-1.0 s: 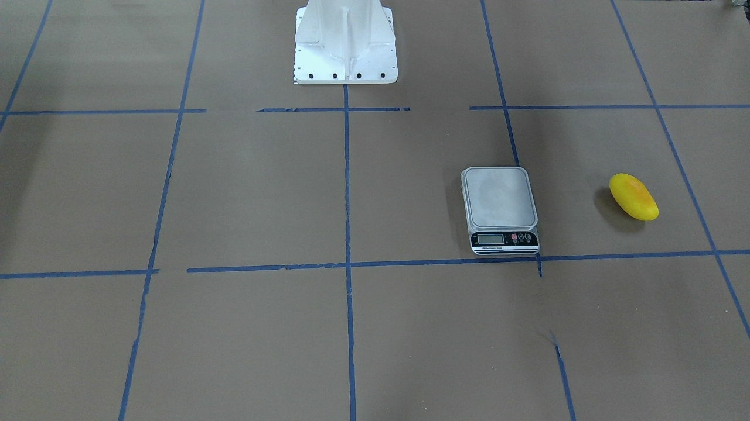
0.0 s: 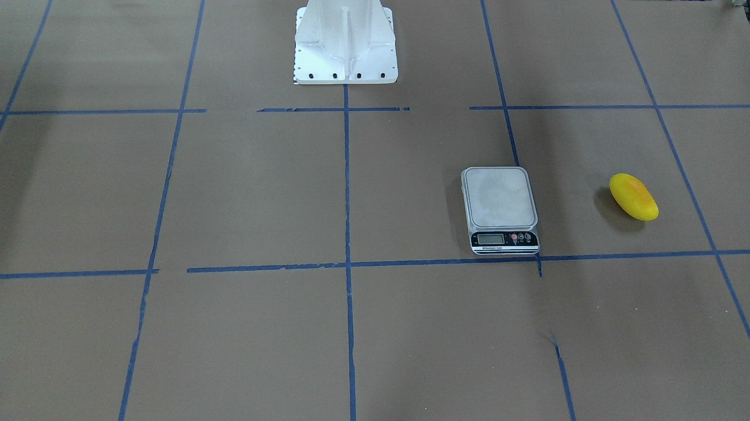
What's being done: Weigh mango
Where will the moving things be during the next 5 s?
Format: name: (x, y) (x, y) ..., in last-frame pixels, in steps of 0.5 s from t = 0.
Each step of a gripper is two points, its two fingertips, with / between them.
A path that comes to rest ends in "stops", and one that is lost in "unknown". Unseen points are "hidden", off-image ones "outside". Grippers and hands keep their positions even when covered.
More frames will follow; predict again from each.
yellow mango: (634, 196) (634, 196) (634, 196) (634, 196) (620, 196) (606, 195) (585, 193) (549, 191) (513, 189) (506, 188) (505, 188)
robot's left gripper: outside outside/(737, 172) (677, 183)/(642, 186) (648, 187)/(613, 193) (642, 194)/(608, 200) (617, 195)/(593, 198) (537, 189)/(513, 192) (509, 186)/(485, 190) (513, 185)/(489, 191) (522, 185)/(489, 193) (575, 199)/(536, 204)

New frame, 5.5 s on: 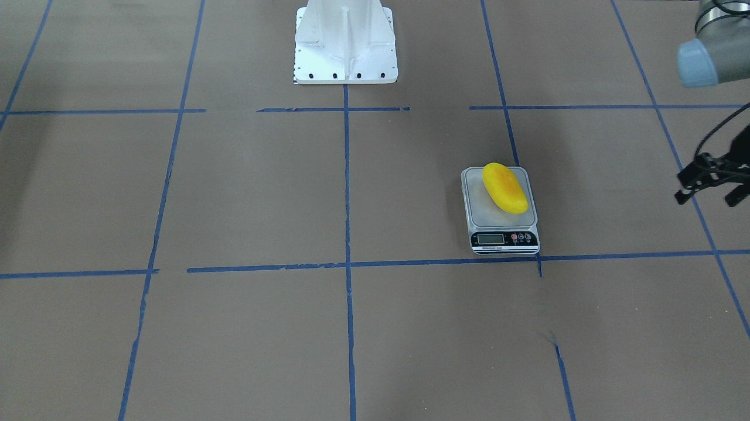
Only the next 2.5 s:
robot's left gripper: (722, 205)/(677, 202) outside outside outside stops

